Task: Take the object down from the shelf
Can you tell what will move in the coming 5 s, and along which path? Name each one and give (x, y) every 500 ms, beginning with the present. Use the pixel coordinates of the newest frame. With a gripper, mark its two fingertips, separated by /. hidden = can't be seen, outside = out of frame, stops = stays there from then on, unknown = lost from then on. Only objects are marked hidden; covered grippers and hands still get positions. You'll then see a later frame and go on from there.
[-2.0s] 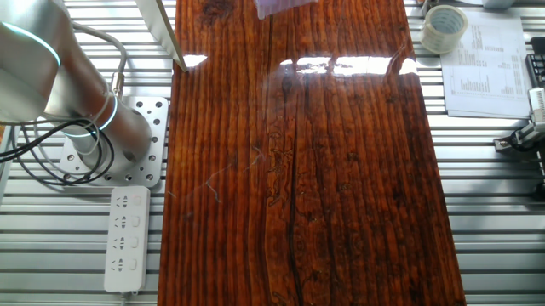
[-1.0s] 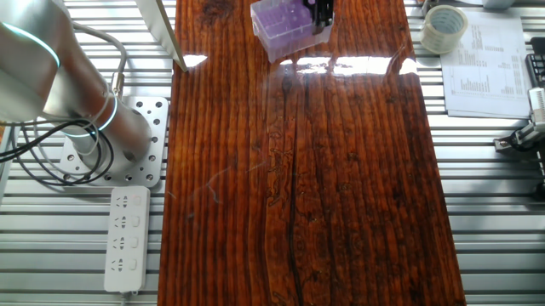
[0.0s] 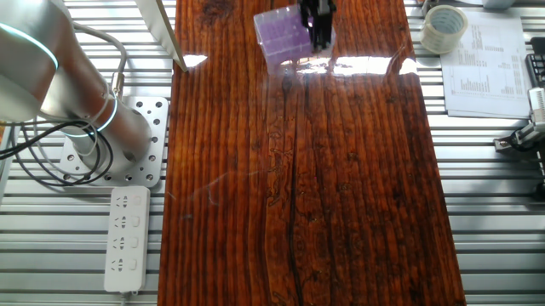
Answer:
purple pipette tip box: (295, 37) (299, 59) (302, 70) (305, 78) (309, 87) (316, 95) (322, 104) (326, 109) (327, 111) (329, 114) (330, 119)
gripper: (303, 17)/(315, 52) (306, 34)/(321, 69) (307, 37)/(321, 73) (310, 38)/(320, 74) (318, 68)/(330, 103) (326, 77)/(338, 112) (331, 83)/(343, 117) (330, 85)/(343, 120) (331, 85)/(343, 120) (336, 93)/(347, 127) (338, 97)/(350, 131)

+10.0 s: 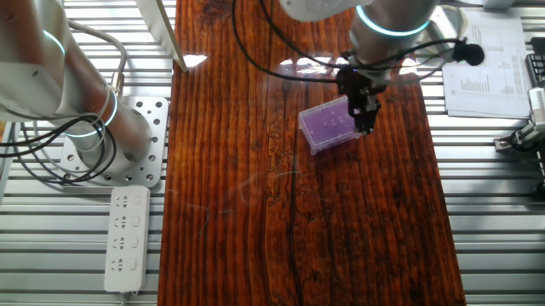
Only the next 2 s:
gripper: (343, 94)/(359, 131) (355, 107)/(366, 136) (367, 136)/(370, 147) (363, 152)/(363, 152) (362, 152)/(362, 152)

